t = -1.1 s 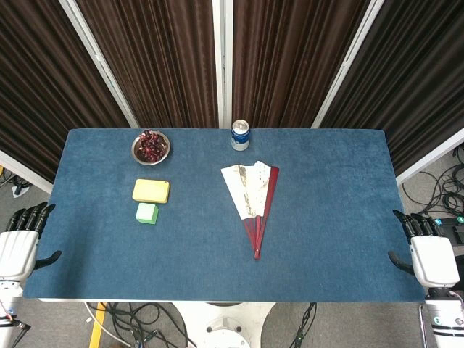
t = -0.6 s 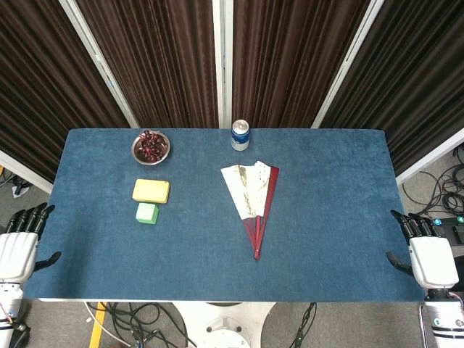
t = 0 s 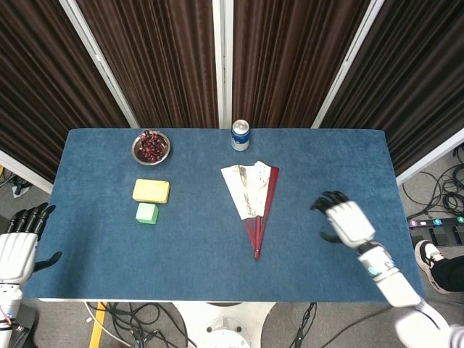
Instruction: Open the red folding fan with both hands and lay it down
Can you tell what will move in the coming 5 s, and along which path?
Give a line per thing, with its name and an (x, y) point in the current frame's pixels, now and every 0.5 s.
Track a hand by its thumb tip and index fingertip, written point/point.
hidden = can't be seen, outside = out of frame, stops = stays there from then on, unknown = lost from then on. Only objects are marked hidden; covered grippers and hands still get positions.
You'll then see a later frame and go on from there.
red folding fan: (252, 199) (252, 199) (249, 199) (248, 199) (252, 192) (259, 185) (250, 193) (235, 200) (223, 199) (218, 199) (216, 199)
left robot hand: (62, 253)/(56, 206) (61, 254)/(54, 207) (61, 255)/(53, 208) (61, 253)/(53, 205) (71, 242)/(61, 193) (109, 225)/(98, 175) (162, 215)/(157, 166) (199, 219)/(198, 173) (204, 218)/(210, 180) (194, 212)/(207, 185) (188, 208)/(199, 193)
right robot hand: (320, 233)/(311, 207) (278, 217)/(267, 195) (264, 212)/(253, 196) (259, 211)/(249, 197) (254, 207)/(244, 195) (254, 202)/(244, 190) (246, 206)/(236, 194) (231, 210)/(222, 197) (220, 210)/(210, 195) (217, 210)/(207, 195) (219, 206)/(208, 190)

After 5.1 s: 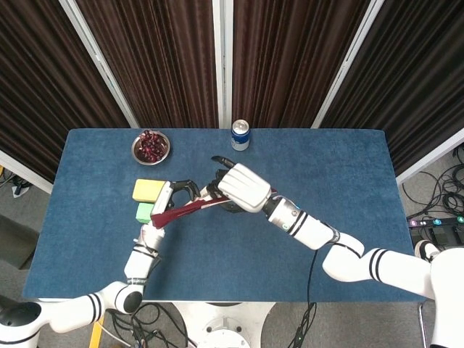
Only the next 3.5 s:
red folding fan: (216, 199) (225, 193) (231, 181) (232, 181) (240, 189) (246, 196) (242, 196) (245, 199)
left robot hand: (186, 207)/(198, 195) (176, 210)/(181, 196) (156, 201)/(155, 190) (149, 199)/(147, 187) (159, 202)/(159, 178) (167, 205)/(170, 168) (157, 208)/(155, 167) (119, 210)/(116, 162)
right robot hand: (219, 205)/(209, 189) (231, 200)/(221, 186) (257, 203)/(246, 191) (270, 212)/(261, 201) (282, 215)/(269, 195) (293, 219)/(278, 189) (310, 223)/(300, 189) (343, 221)/(333, 178)

